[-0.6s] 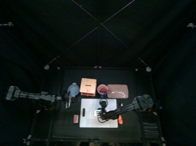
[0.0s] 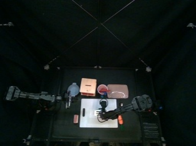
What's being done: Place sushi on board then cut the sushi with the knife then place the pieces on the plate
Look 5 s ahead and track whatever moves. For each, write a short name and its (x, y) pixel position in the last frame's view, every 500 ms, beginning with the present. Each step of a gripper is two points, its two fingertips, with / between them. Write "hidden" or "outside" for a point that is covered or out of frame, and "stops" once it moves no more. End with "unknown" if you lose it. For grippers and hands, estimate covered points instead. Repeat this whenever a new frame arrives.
robot's left gripper: (79, 100)/(79, 100) (79, 100)/(79, 100) (79, 100)/(79, 100) (79, 100)/(79, 100) (80, 99)/(80, 99) (80, 98)/(80, 98) (80, 97)/(80, 97) stops
robot's right gripper: (99, 111)/(106, 112) (98, 111)/(104, 110) (97, 109)/(103, 106) (93, 100)/(99, 96) (98, 88)/(103, 83) (107, 77)/(111, 72) (112, 80)/(116, 74) (111, 90)/(112, 83) (110, 95)/(110, 88) (110, 95)/(109, 88) (109, 93)/(107, 87)

